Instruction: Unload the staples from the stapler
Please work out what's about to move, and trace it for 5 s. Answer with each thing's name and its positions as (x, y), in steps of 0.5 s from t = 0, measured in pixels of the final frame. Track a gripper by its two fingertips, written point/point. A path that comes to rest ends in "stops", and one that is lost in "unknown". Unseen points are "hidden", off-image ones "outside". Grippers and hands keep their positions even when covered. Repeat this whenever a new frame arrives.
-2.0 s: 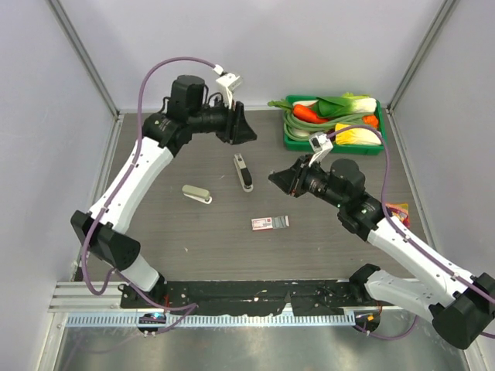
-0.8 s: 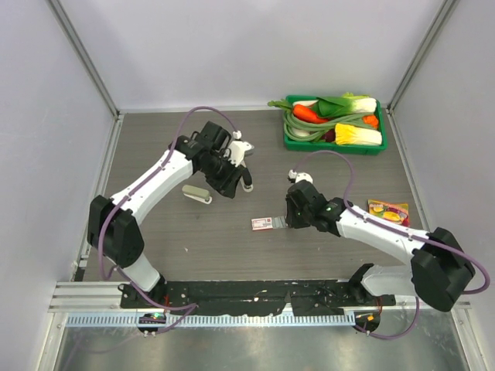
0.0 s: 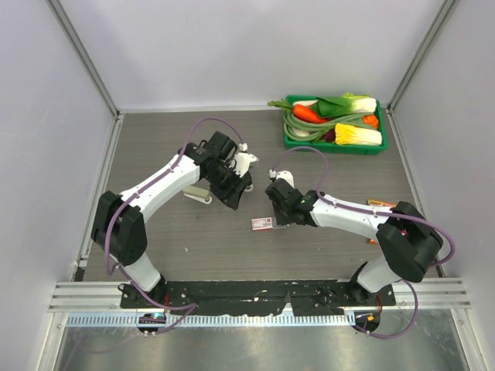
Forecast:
robot's left gripper: (230, 201)/(238, 208) (231, 201)/(238, 208) (231, 202)/(238, 209) (231, 203)/(238, 210) (231, 203)/(238, 210) (231, 202)/(238, 210) (231, 213)/(237, 220) (237, 219)/(242, 226) (241, 219)/(246, 225) (244, 219)/(249, 226) (246, 219)/(251, 225)
robot's right gripper: (279, 218)/(283, 217) (280, 220)/(283, 219) (279, 219)/(282, 218) (280, 220)/(283, 219) (278, 220)/(284, 218) (279, 216)/(285, 215) (295, 214)/(299, 214) (287, 218)/(291, 218) (289, 221)/(293, 221) (286, 219)/(290, 219) (285, 219)/(287, 220)

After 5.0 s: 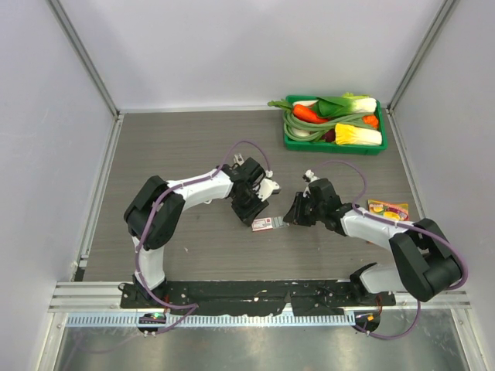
red and white staple box: (270, 223) (270, 223) (268, 223) (268, 223) (268, 223) (268, 223) (267, 223) (265, 223) (260, 223) stops
robot's right gripper: (285, 219)/(287, 220) (289, 217)/(292, 217) (286, 221)/(289, 222) (285, 220)/(287, 221) (287, 219)/(291, 220) (287, 221)/(289, 221) (286, 221)/(287, 221) (280, 223)/(281, 223) (270, 222)/(271, 222) stops

